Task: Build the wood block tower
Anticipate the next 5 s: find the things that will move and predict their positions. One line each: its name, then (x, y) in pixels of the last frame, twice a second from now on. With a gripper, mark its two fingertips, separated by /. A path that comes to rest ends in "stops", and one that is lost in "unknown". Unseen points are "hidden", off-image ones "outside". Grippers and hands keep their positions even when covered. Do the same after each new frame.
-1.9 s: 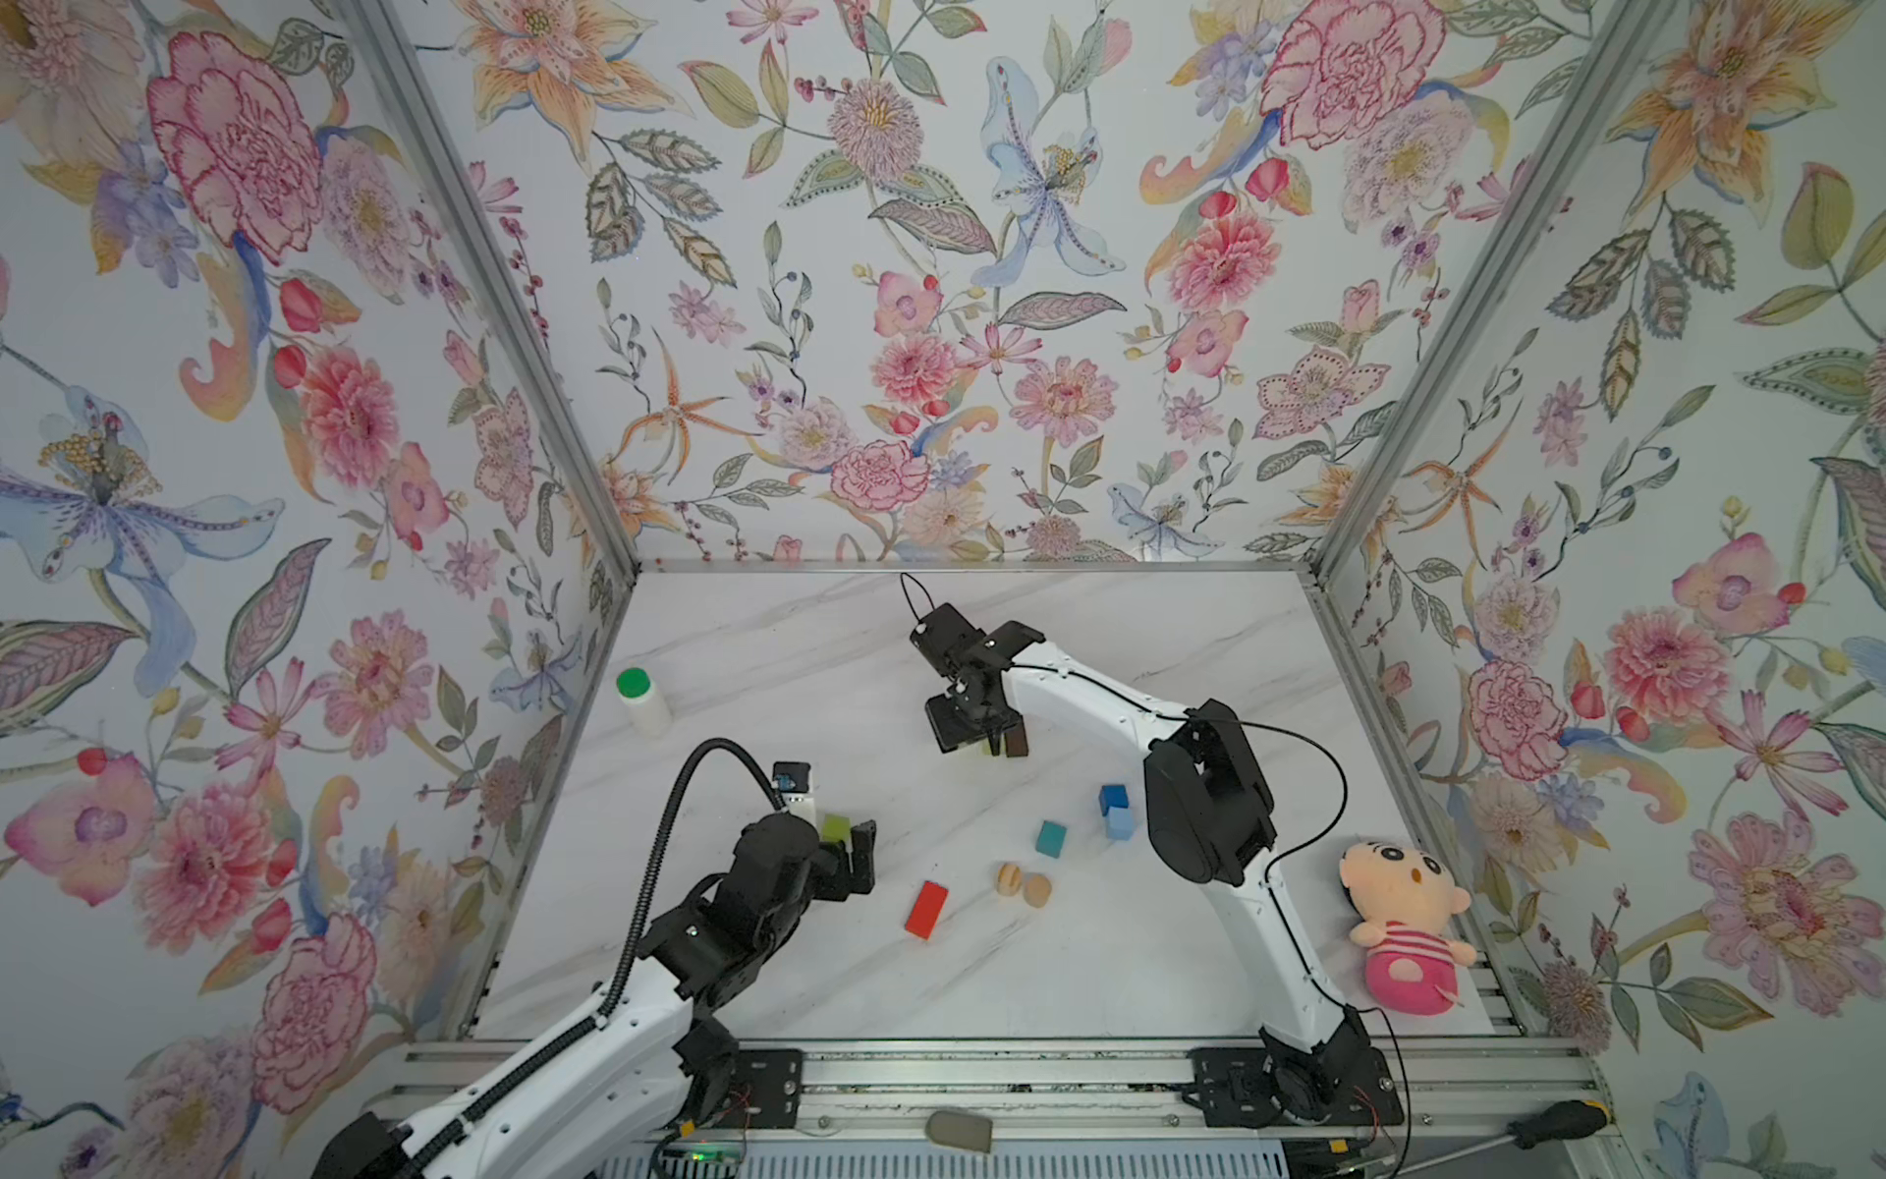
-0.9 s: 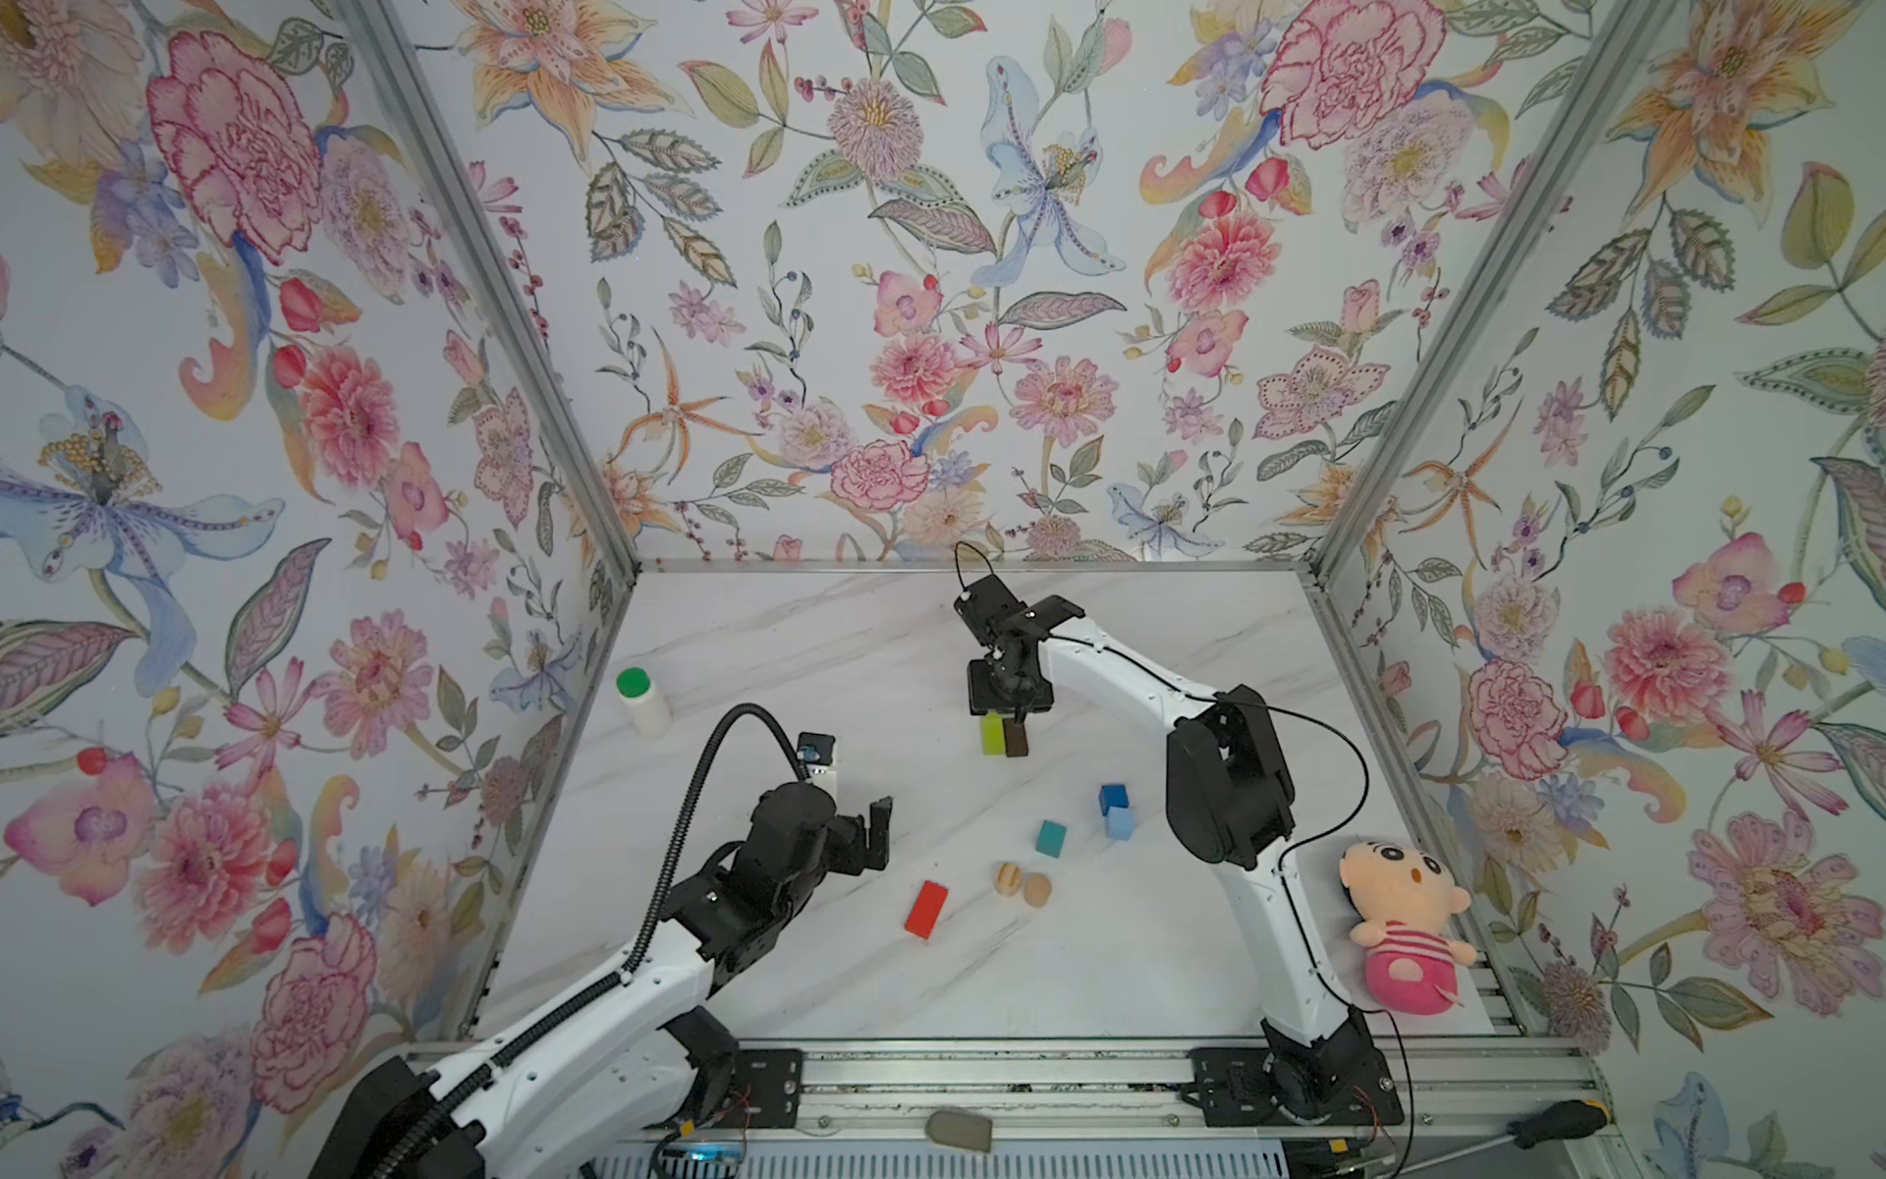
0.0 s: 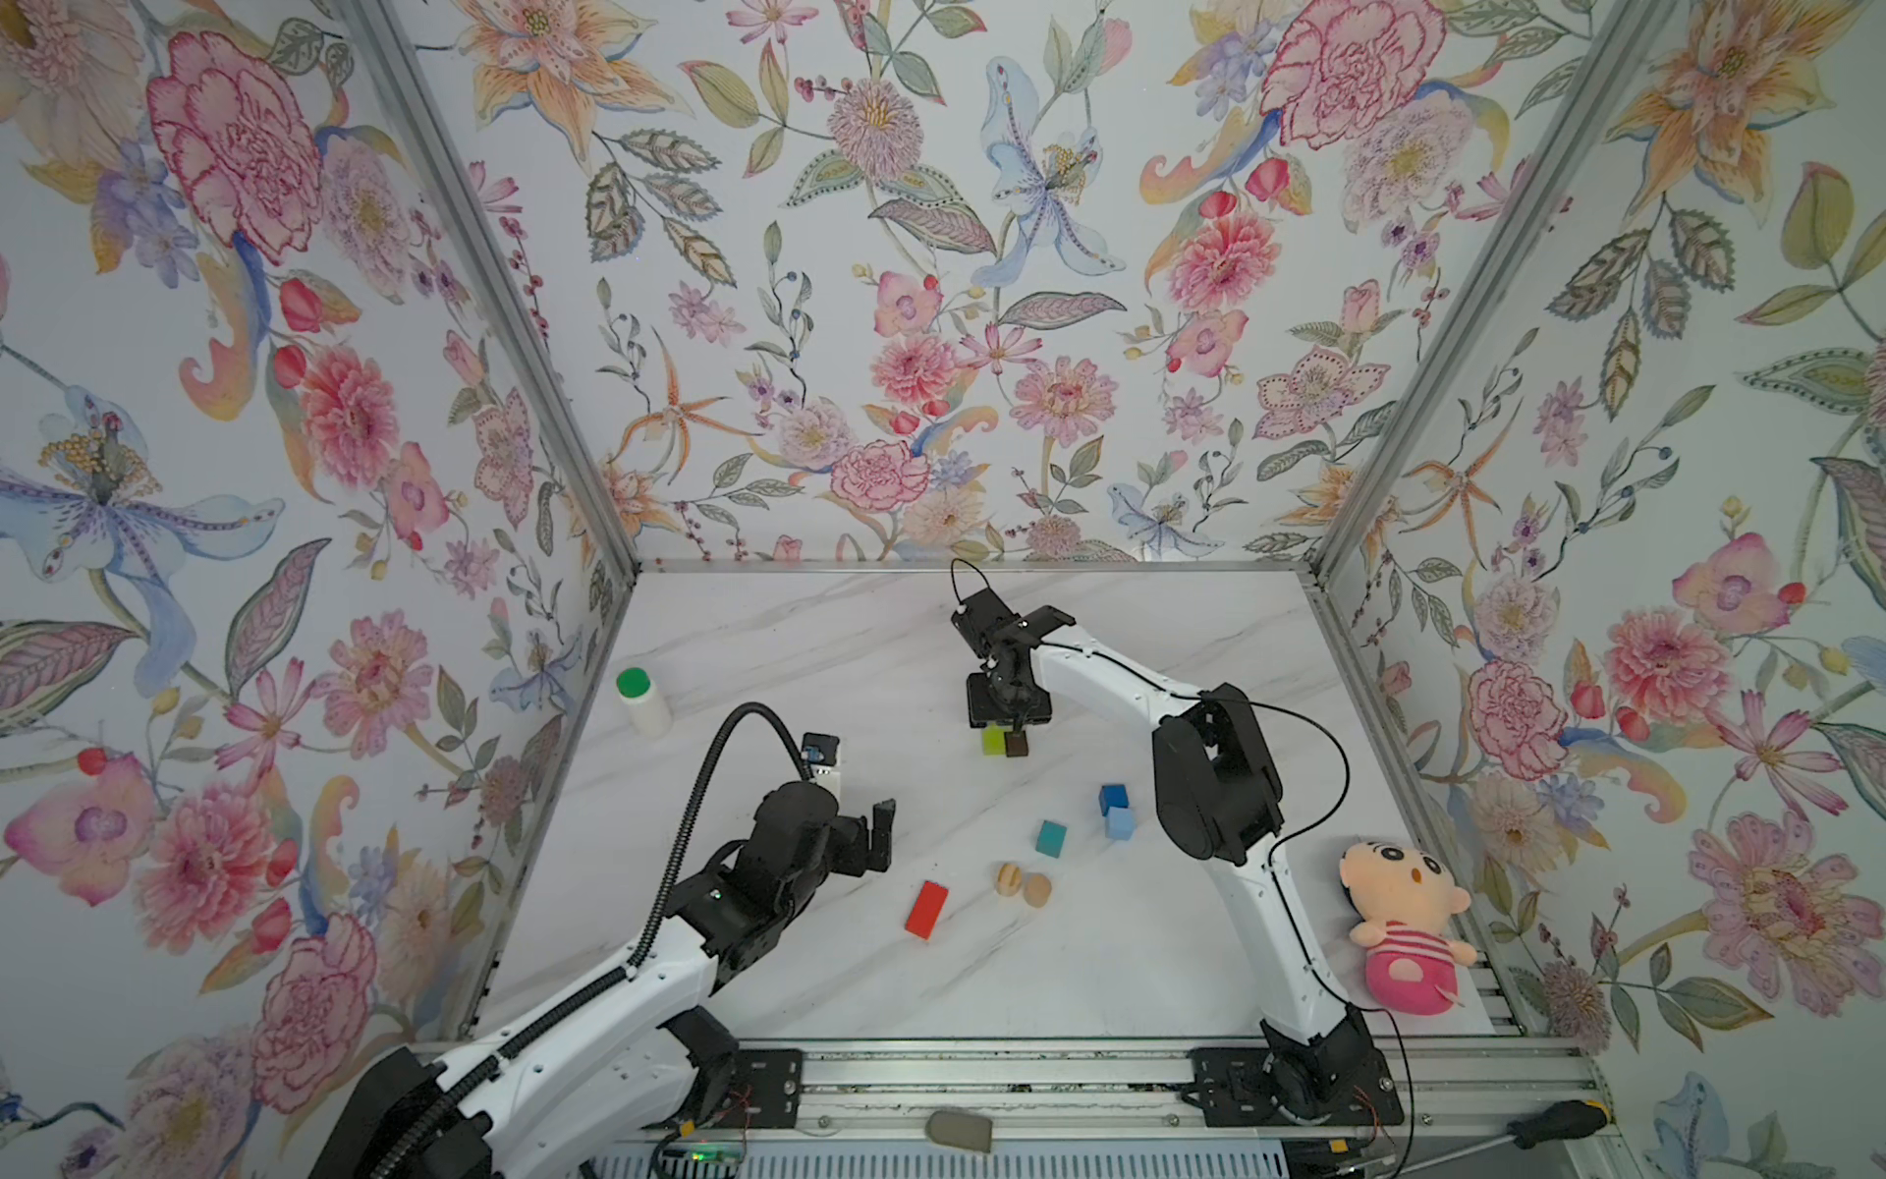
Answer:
robot's left gripper: (819, 794)/(894, 806) (819, 793)/(894, 805) (816, 790)/(891, 799) (808, 816)/(881, 820) (806, 820)/(880, 824) (802, 821)/(877, 824) (802, 823)/(876, 827) (789, 829)/(864, 827) (789, 857)/(861, 854) (786, 872)/(857, 868) (785, 874)/(856, 870)
robot's right gripper: (981, 719)/(1022, 716) (971, 716)/(1031, 712) (982, 738)/(1042, 732) (969, 770)/(1026, 764) (967, 770)/(1023, 766) (961, 765)/(1017, 761) (958, 764)/(1014, 760) (934, 763)/(993, 753) (924, 840)/(980, 812) (919, 907)/(971, 867) (904, 921)/(951, 874)

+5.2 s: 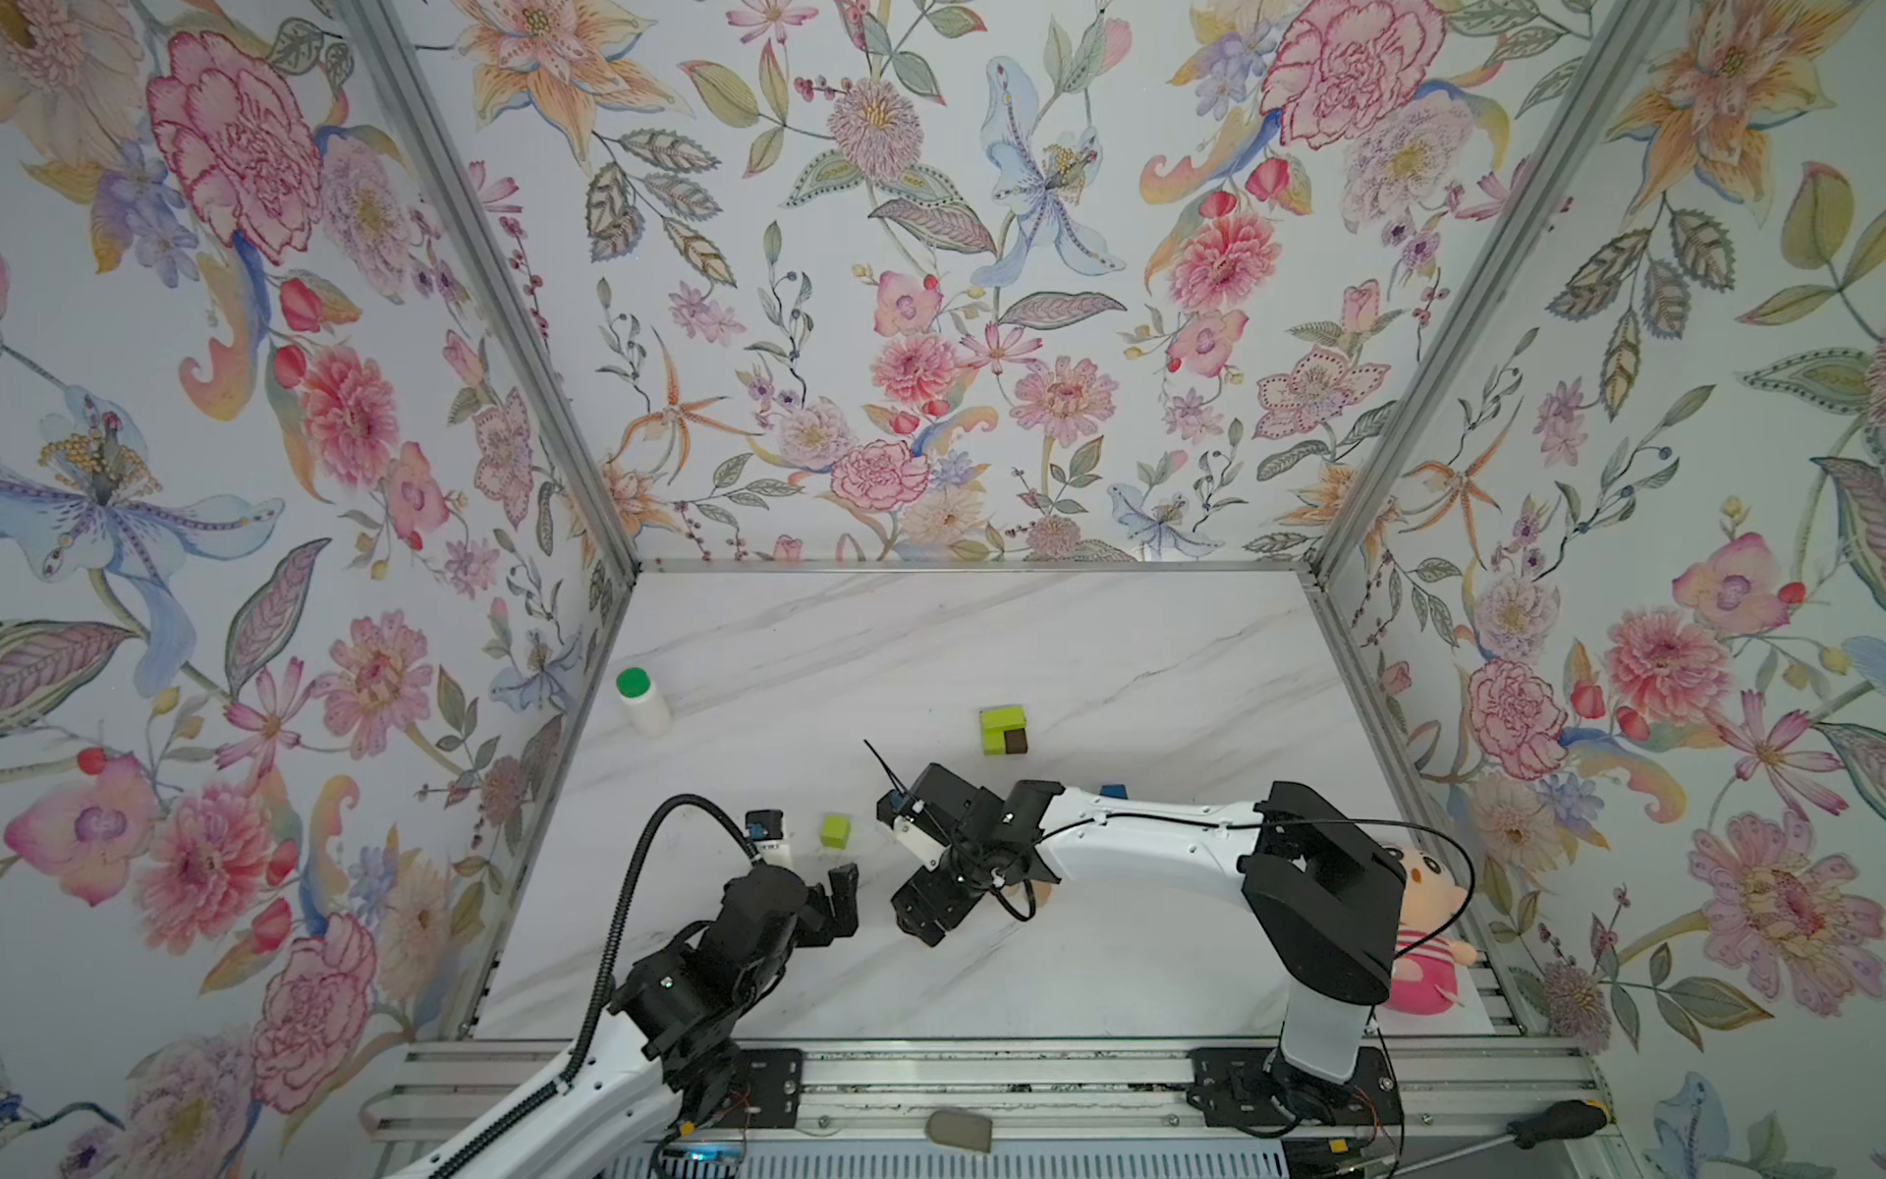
robot's left gripper: (785, 876)/(856, 872) (784, 874)/(855, 870) (784, 874)/(855, 869) (781, 872)/(853, 866) (780, 869)/(854, 864) (785, 830)/(863, 830) (809, 783)/(887, 792) (821, 772)/(898, 783) stops
robot's right gripper: (902, 926)/(947, 878) (902, 939)/(944, 889) (904, 935)/(942, 886) (913, 927)/(941, 888) (924, 908)/(954, 873) (954, 835)/(991, 810) (985, 752)/(1026, 742) (986, 743)/(1027, 738) stops

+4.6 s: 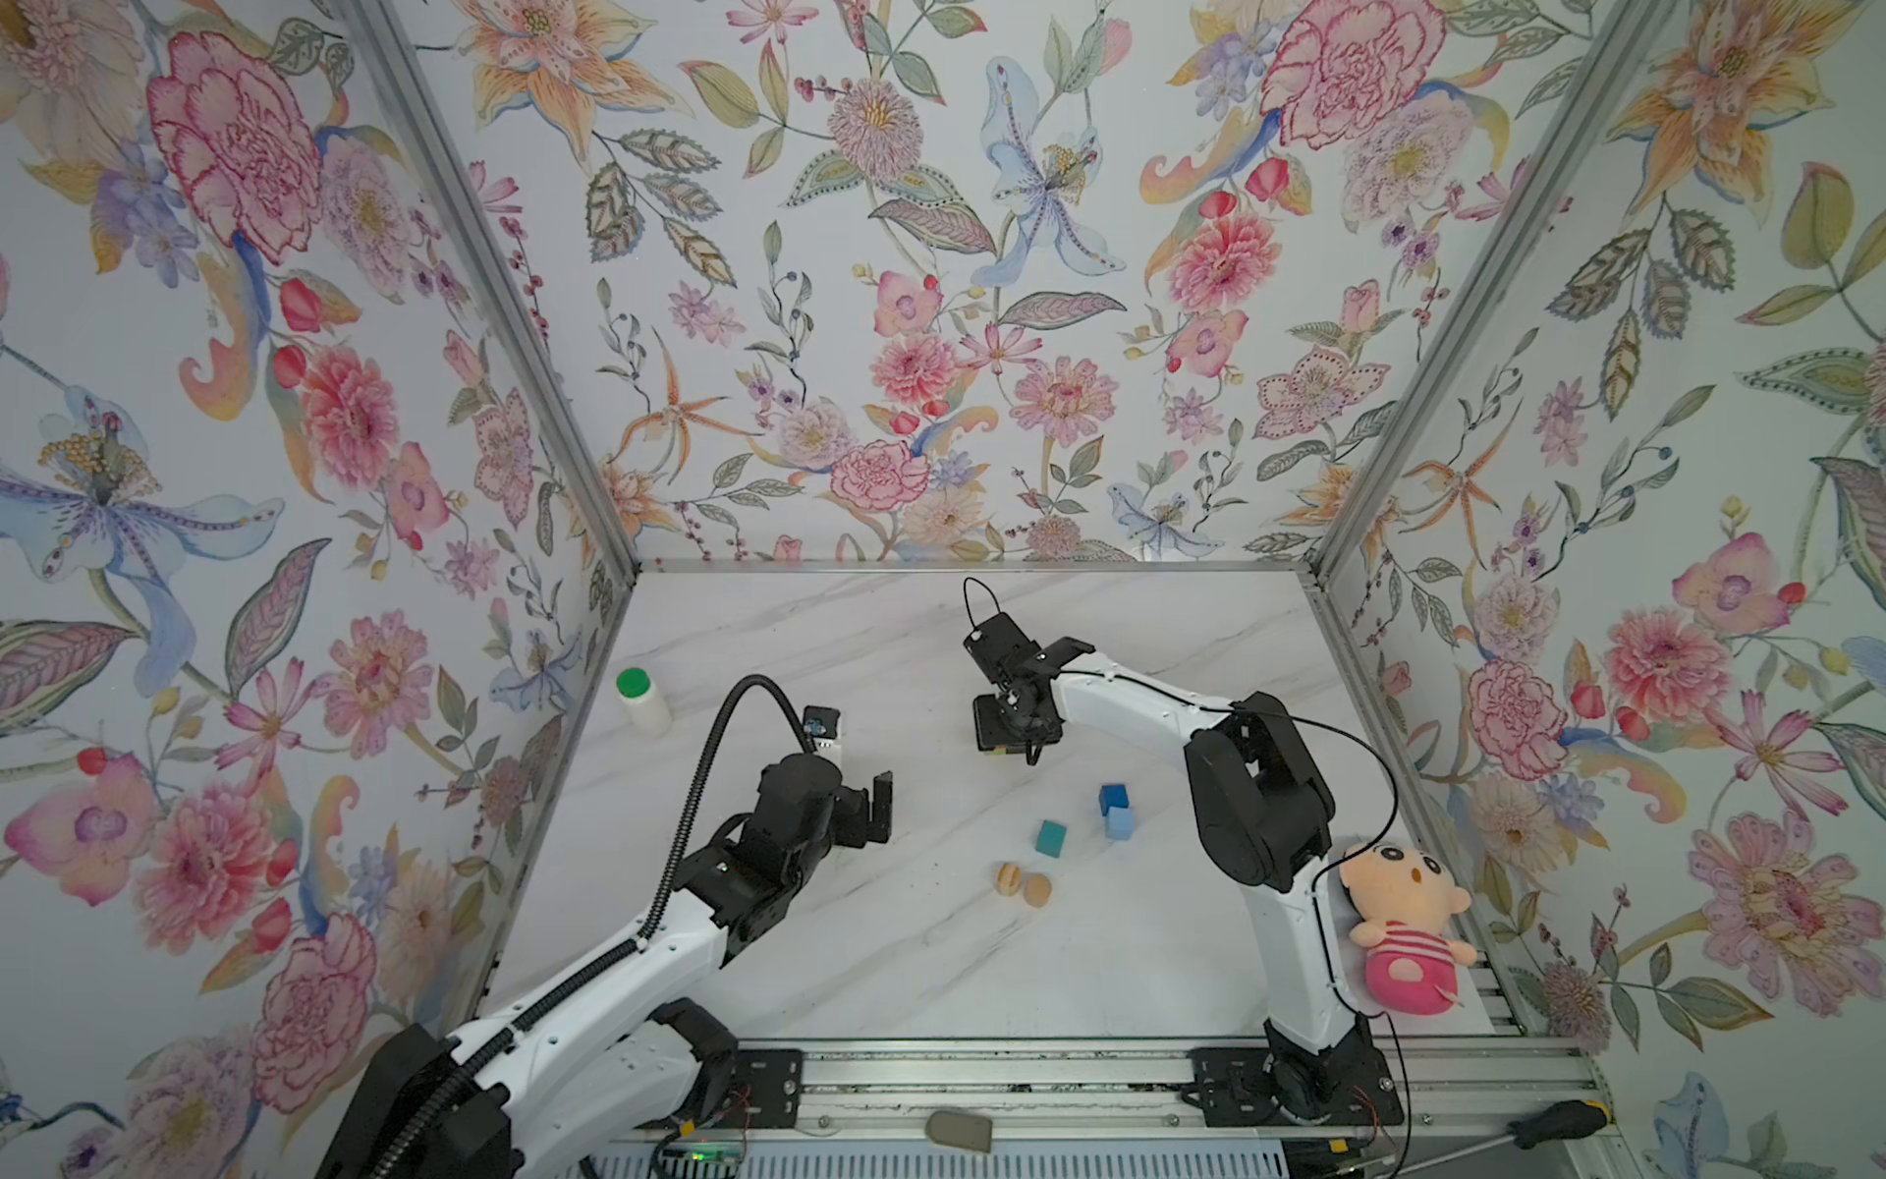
robot's left gripper: (813, 767)/(889, 777) (812, 766)/(888, 776) (811, 766)/(887, 776) (809, 767)/(886, 776) (859, 790)/(934, 806) (919, 782)/(996, 806) (933, 746)/(1011, 776) (904, 753)/(980, 781) (879, 760)/(956, 785) (865, 769)/(944, 791) (856, 771)/(936, 792)
robot's right gripper: (986, 736)/(1026, 732) (985, 736)/(1025, 732) (977, 736)/(1031, 732) (976, 712)/(1039, 708) (1028, 747)/(1095, 740) (1110, 767)/(1179, 772) (1118, 777)/(1180, 784) (1109, 769)/(1149, 773) (1091, 781)/(1128, 783) stops

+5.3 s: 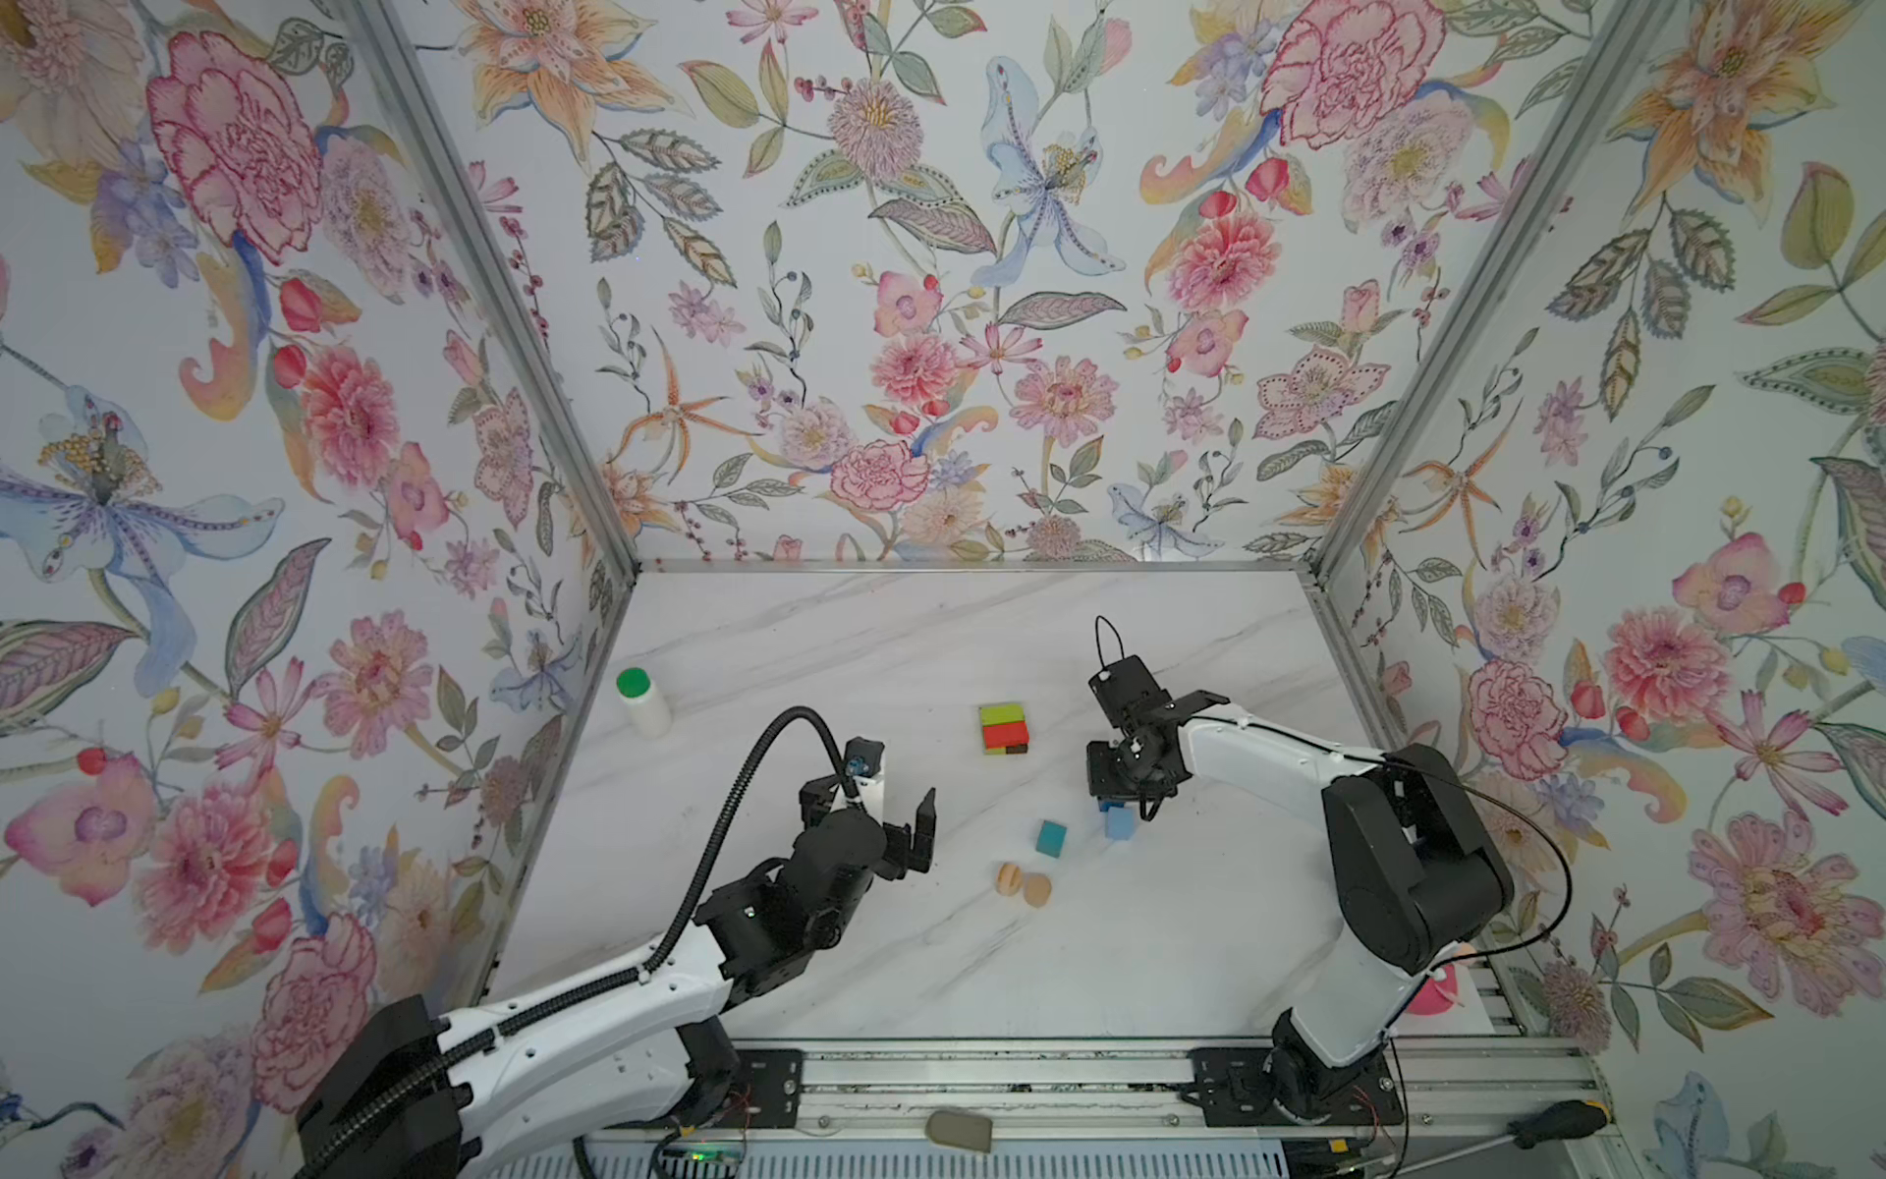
dark blue cube: (1111, 796) (1107, 794) (1099, 781) (1065, 742) (1017, 710) (1001, 700) stops
robot's left gripper: (852, 773)/(932, 793) (844, 775)/(924, 794) (836, 775)/(916, 792) (825, 773)/(905, 787) (817, 771)/(897, 783) stops
robot's right gripper: (1099, 788)/(1120, 788) (1096, 784)/(1117, 785) (1092, 780)/(1113, 781) (1060, 729)/(1080, 729) (1002, 698)/(1023, 696) (987, 688)/(1006, 684) stops

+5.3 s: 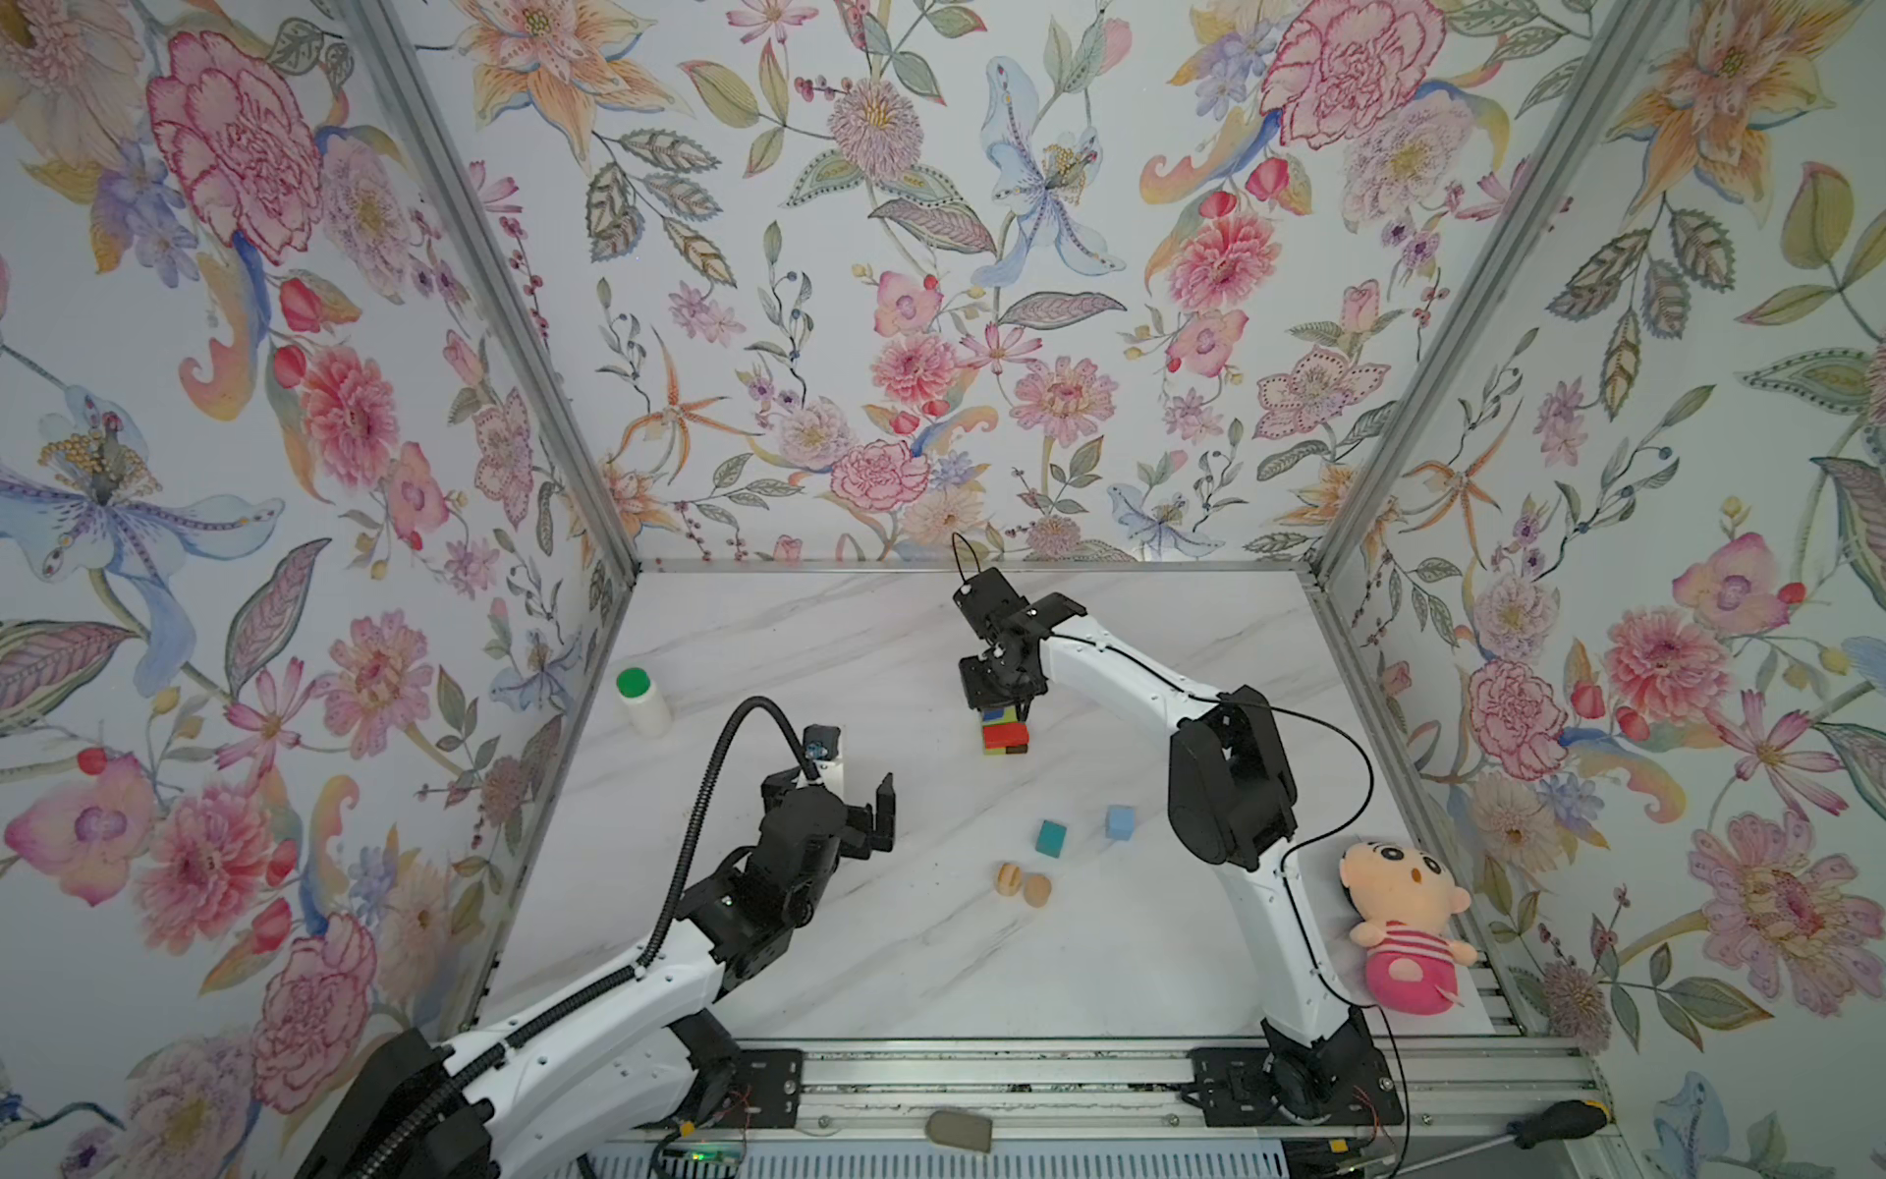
robot's left gripper: (811, 767)/(889, 778) (811, 767)/(889, 778) (811, 767)/(889, 778) (810, 767)/(888, 778) (817, 763)/(895, 775) (888, 786)/(965, 811) (925, 784)/(1002, 814) (927, 780)/(1003, 813) (908, 779)/(984, 809) stops
robot's right gripper: (978, 698)/(997, 694) (978, 699)/(998, 695) (974, 701)/(1003, 696) (967, 698)/(1011, 690) (1015, 686)/(1068, 680) (1109, 767)/(1165, 767) (1122, 799)/(1176, 803) (1113, 816)/(1155, 819) (1108, 822)/(1142, 824) stops

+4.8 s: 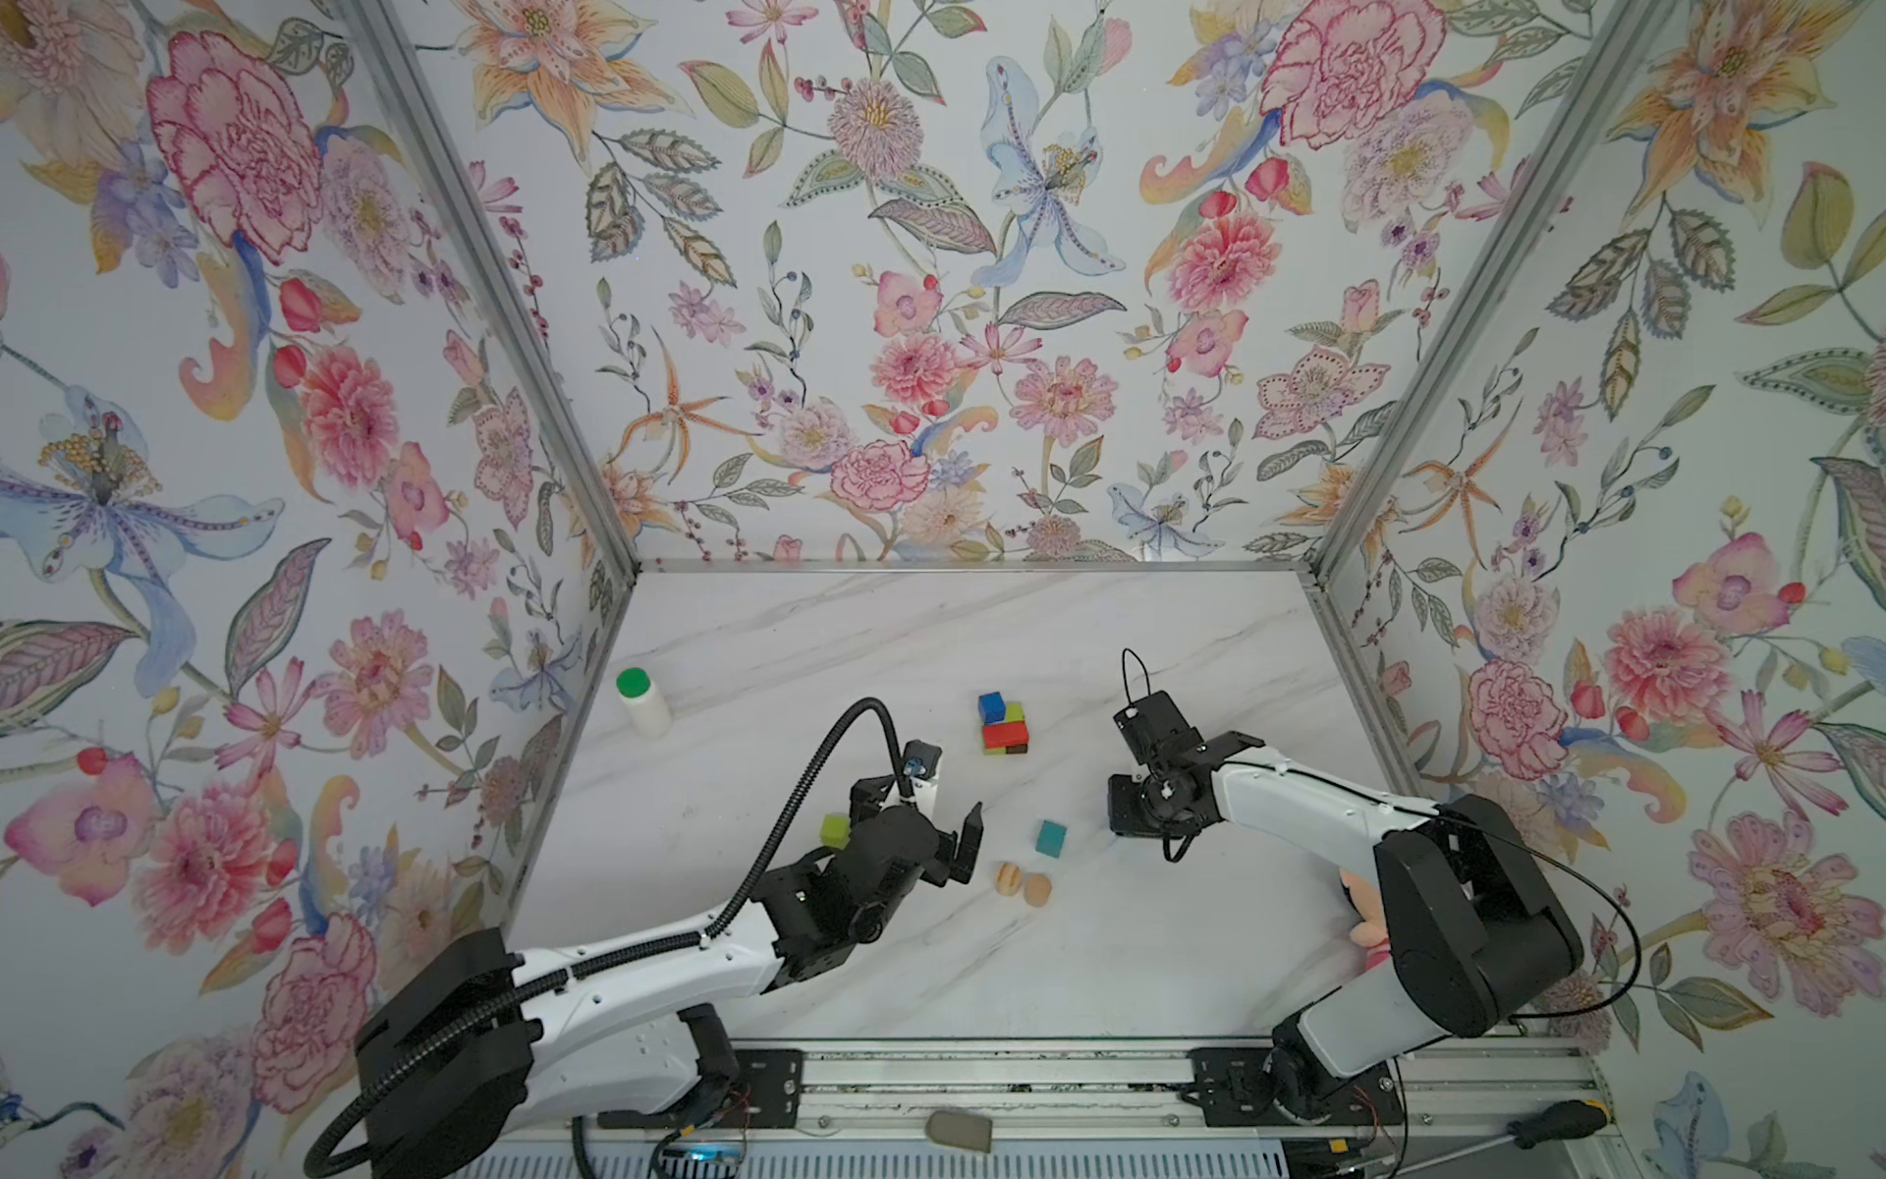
light blue cube: (1120, 819) hidden hidden (1031, 696) (1021, 700) stops
robot's left gripper: (901, 778)/(978, 806) (881, 775)/(958, 800) (852, 766)/(929, 784) (843, 763)/(919, 779) stops
robot's right gripper: (1116, 820)/(1139, 822) (1100, 771)/(1122, 773) (1044, 706)/(1063, 707) (1024, 693)/(1042, 694) (1016, 692)/(1034, 693) stops

